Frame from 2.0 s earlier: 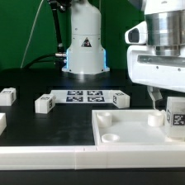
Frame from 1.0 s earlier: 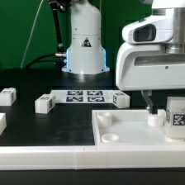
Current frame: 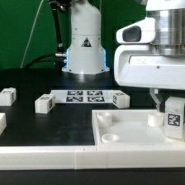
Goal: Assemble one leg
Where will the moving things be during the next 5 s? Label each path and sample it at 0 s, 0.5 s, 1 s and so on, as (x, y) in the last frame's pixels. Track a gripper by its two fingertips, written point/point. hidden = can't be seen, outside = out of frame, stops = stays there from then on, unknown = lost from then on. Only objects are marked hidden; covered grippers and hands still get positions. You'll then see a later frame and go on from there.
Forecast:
gripper: (167, 112)/(183, 114) (169, 110)/(183, 115) (173, 109)/(178, 115) (171, 108)/(181, 119) (165, 106)/outside (162, 108)/outside (156, 111)/outside (162, 112)/outside (166, 112)/(183, 113) (167, 111)/(183, 115) (170, 111)/(180, 116)

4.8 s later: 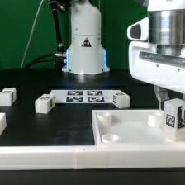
gripper: (169, 111)/(182, 116) (172, 110)/(177, 117) (174, 110)/(175, 117) (168, 107)/(182, 121) (163, 107)/outside (160, 110)/outside (160, 112)/outside (168, 112)/outside (169, 111)/(183, 115) (172, 111)/(182, 116) (179, 110)/(180, 116)

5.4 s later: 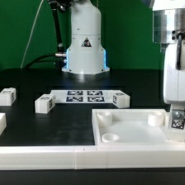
gripper: (179, 110)/(179, 116) (170, 108)/(180, 120) (163, 108)/outside (156, 110)/outside (158, 113)/outside (168, 113)/outside (168, 112)/outside (169, 111)/(181, 116) (172, 111)/(177, 116) (173, 110)/(173, 116) (170, 108)/(178, 120)

